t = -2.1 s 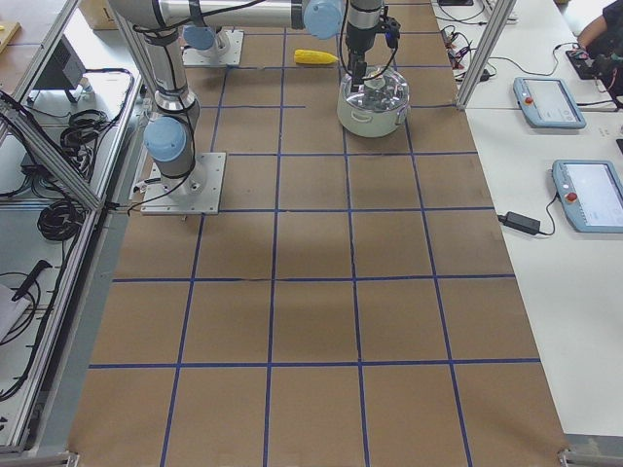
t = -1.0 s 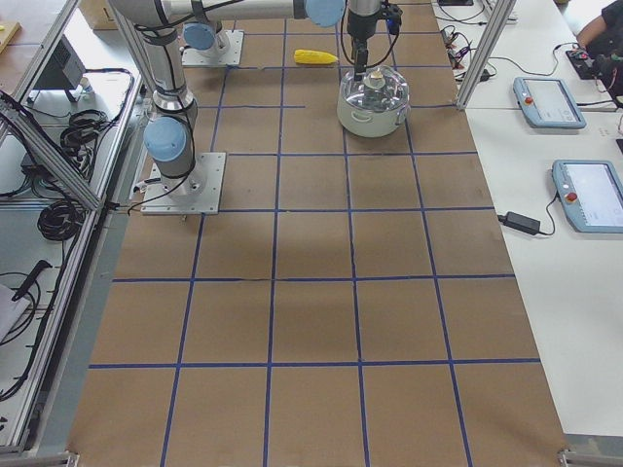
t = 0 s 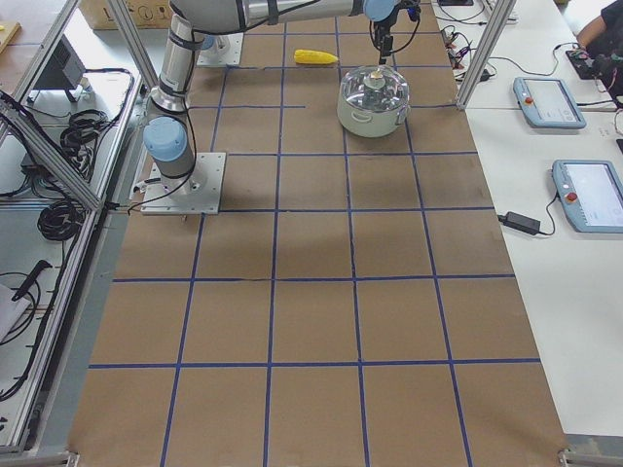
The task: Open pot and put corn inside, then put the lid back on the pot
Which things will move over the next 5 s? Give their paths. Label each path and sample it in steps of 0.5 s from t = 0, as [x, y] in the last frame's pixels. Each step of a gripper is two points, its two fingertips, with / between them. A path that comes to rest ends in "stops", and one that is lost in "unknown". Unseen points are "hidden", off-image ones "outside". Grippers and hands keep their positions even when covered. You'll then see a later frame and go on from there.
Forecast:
glass pot lid: [375, 88] [375, 88] [375, 88] [375, 88] [375, 86] [377, 72] [375, 63] [365, 68] [357, 72] [354, 74] [350, 75]
left gripper: outside outside outside outside outside outside outside outside [325, 24]/[325, 15] [320, 38]/[320, 30] [316, 51]/[316, 44]
right gripper: [382, 64]/[381, 55] [381, 74]/[380, 65] [381, 83]/[380, 74] [380, 82]/[379, 75] [380, 80]/[379, 74] [381, 67]/[380, 61] [380, 58]/[380, 52] [371, 63]/[371, 57] [364, 67]/[364, 61] [360, 68]/[360, 62] [357, 69]/[357, 63]

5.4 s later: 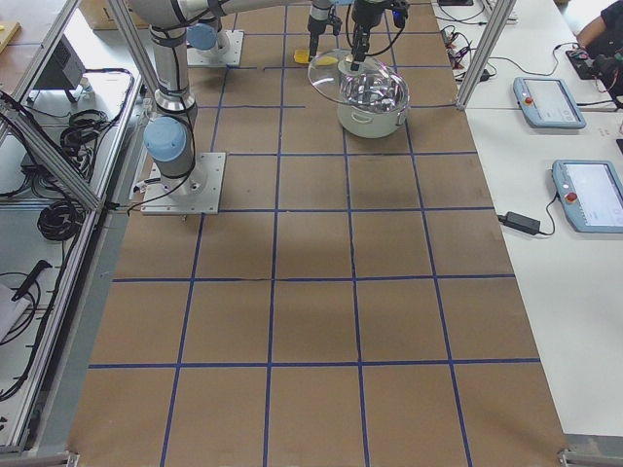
yellow corn cob: [315, 57] [316, 56] [332, 49] [350, 43] [366, 44] [376, 56] [376, 69] [375, 82] [372, 96] stops
left gripper: [312, 61]/[312, 54] [313, 60]/[313, 54] [330, 53]/[330, 47] [349, 47]/[349, 41] [365, 47]/[365, 42] [373, 59]/[373, 53] [374, 73]/[374, 67] [373, 73]/[373, 66] [367, 52]/[367, 43] outside outside

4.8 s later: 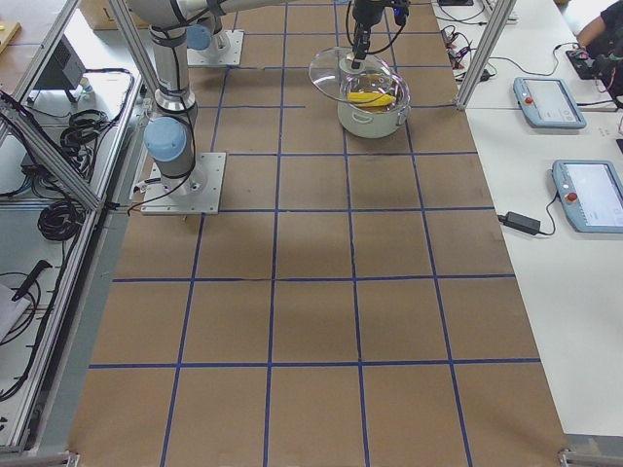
glass pot lid: [349, 74] [358, 72] [366, 70] [373, 71] [373, 76] [374, 82] [375, 83] [375, 83] stops
right gripper: [355, 68]/[355, 62] [364, 67]/[363, 61] [372, 66]/[372, 59] [379, 67]/[378, 60] [379, 72]/[378, 66] [379, 78]/[378, 72] [381, 79]/[380, 72] [383, 79]/[382, 73] [386, 79]/[384, 71] [382, 80]/[381, 71] [372, 82]/[371, 72]

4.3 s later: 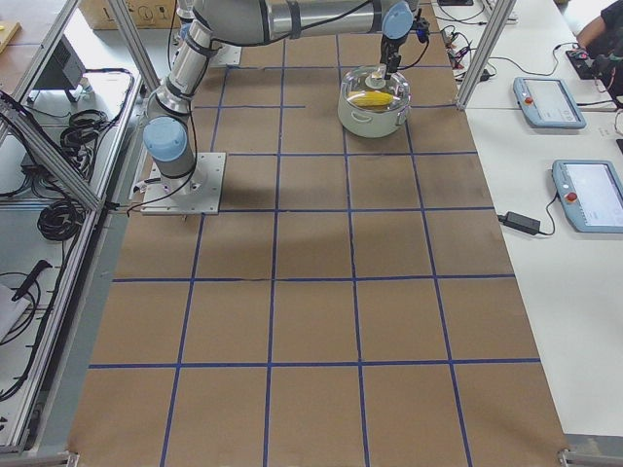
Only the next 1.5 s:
right gripper: [387, 79]/[386, 70] [377, 81]/[376, 72] [367, 83]/[366, 73] [357, 85]/[357, 75]

